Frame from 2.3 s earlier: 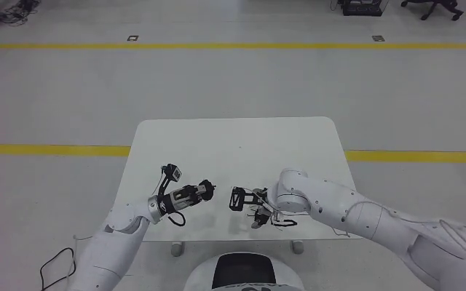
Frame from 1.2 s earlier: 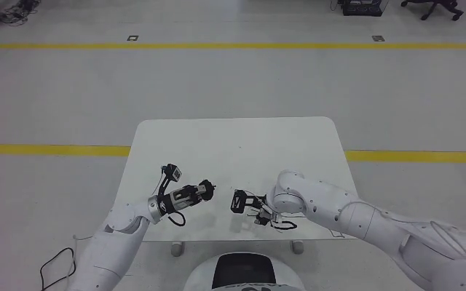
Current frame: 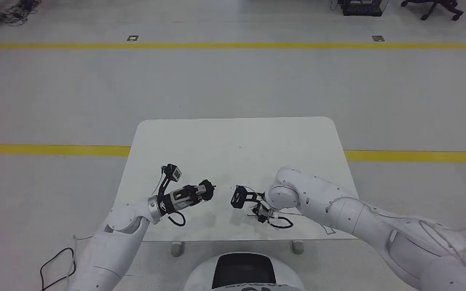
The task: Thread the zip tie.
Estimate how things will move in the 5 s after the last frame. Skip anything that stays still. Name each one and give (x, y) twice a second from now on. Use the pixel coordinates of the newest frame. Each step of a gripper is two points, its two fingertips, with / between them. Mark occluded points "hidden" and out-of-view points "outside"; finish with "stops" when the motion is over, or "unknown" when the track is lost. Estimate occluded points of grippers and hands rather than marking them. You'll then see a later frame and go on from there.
black zip tie: (260, 215) (260, 215) (260, 215) (260, 216) (260, 216) (260, 214) (259, 212) (259, 211) (258, 209) (255, 205) (249, 201)
robot's right gripper: (257, 218)/(258, 216) (256, 220)/(258, 213) (256, 219)/(258, 212) (256, 219)/(258, 212) (255, 220)/(257, 212) (256, 214)/(256, 214) (254, 213)/(254, 212) (253, 212)/(253, 211) (254, 211)/(254, 210) (251, 200)/(251, 200) (251, 202)/(251, 202)

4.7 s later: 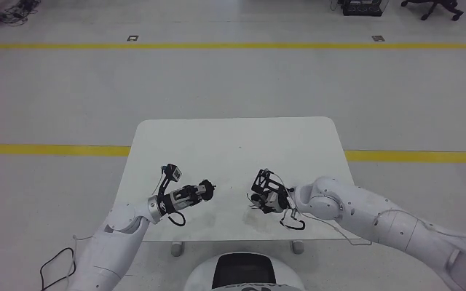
black zip tie: (253, 203) (247, 200) (245, 195) (244, 189) (242, 186) (242, 185) (241, 182) (240, 182) (239, 182) stops
black zip tie: (206, 191) (206, 191) (209, 193) (213, 196) (215, 196) (216, 197) (219, 200) (221, 200) stops
robot's left gripper: (213, 186)/(212, 186) (213, 186)/(212, 186) (213, 186)/(212, 186) (215, 188)/(215, 188) (221, 193)/(221, 192) (222, 193)/(222, 192) (226, 198)/(226, 197) stops
robot's right gripper: (252, 202)/(252, 202) (245, 199)/(245, 199) (243, 191)/(243, 191) (243, 188)/(243, 187) (242, 184)/(242, 184) (242, 184)/(242, 184) (241, 181)/(242, 180) (240, 181)/(240, 181) (239, 181)/(240, 181) (237, 182)/(237, 182) (235, 182)/(236, 182)

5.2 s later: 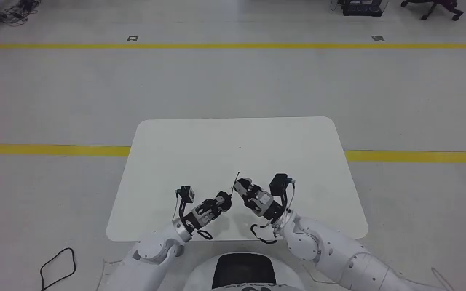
black zip tie: (234, 183) (234, 183) (233, 184) (233, 185) (232, 186) (231, 186) (228, 186) (226, 186) (223, 184) (218, 183) (218, 183)
black zip tie: (224, 199) (224, 199) (224, 199) (223, 199) (223, 199) (221, 198) (219, 197) (217, 197) (215, 197) stops
robot's left gripper: (229, 196)/(229, 195) (229, 195)/(229, 195) (228, 195)/(228, 195) (227, 194)/(227, 194) (227, 194)/(227, 194) (228, 195)/(228, 195) (224, 193)/(224, 193) (222, 193)/(222, 192) (218, 193)/(218, 193) stops
robot's right gripper: (235, 182)/(235, 182) (234, 182)/(234, 182) (233, 183)/(233, 183) (235, 183)/(235, 183) (235, 184)/(235, 183) (233, 187)/(234, 186) (234, 197)/(250, 181) (236, 202)/(254, 182) (237, 201)/(251, 187) (237, 203)/(250, 192) (249, 192)/(255, 189)

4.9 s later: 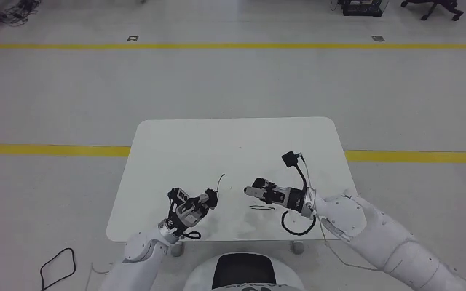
black zip tie: (211, 196) (211, 196) (211, 196) (211, 196) (211, 196) (215, 198) (218, 199) (217, 198) (217, 197) (221, 196) (223, 197)
robot's left gripper: (215, 192)/(215, 192) (215, 192)/(215, 192) (215, 192)/(215, 192) (215, 192)/(215, 192) (215, 192)/(215, 192) (216, 191)/(216, 191) (222, 195)/(222, 194) (224, 195)/(224, 195) (221, 192)/(221, 192) (226, 190)/(226, 190) (226, 192)/(225, 192)
robot's right gripper: (246, 191)/(254, 186) (251, 204)/(253, 204) (251, 204)/(253, 204) (251, 205)/(253, 205) (271, 207)/(263, 215) (274, 207)/(263, 218) (279, 191)/(259, 214) (274, 180)/(253, 206) (268, 178)/(246, 206) (266, 173)/(241, 202) (256, 175)/(235, 205)

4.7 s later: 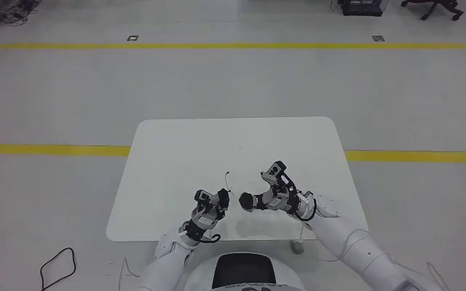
black zip tie: (226, 183) (226, 184) (225, 186) (225, 187) (226, 187) (228, 188) (230, 188) (231, 189) stops
robot's right gripper: (264, 172)/(239, 202) (248, 178)/(232, 203) (237, 184)/(229, 198) (232, 190)/(230, 194) stops

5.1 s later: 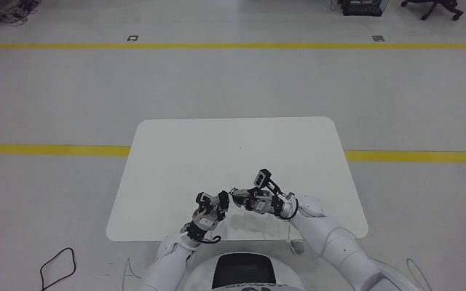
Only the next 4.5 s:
black zip tie: (232, 191) (232, 191) (233, 192) (234, 192) (235, 193) (235, 193) (235, 193) (240, 194) (245, 194) (247, 196)
robot's right gripper: (231, 193)/(231, 193) (232, 193)/(232, 193) (232, 193)/(232, 194) (232, 193)/(232, 194) (231, 194)/(231, 194) (231, 194)/(231, 194) (232, 194)/(231, 194) (238, 186)/(237, 190) (267, 167)/(248, 193) (279, 164)/(259, 185)

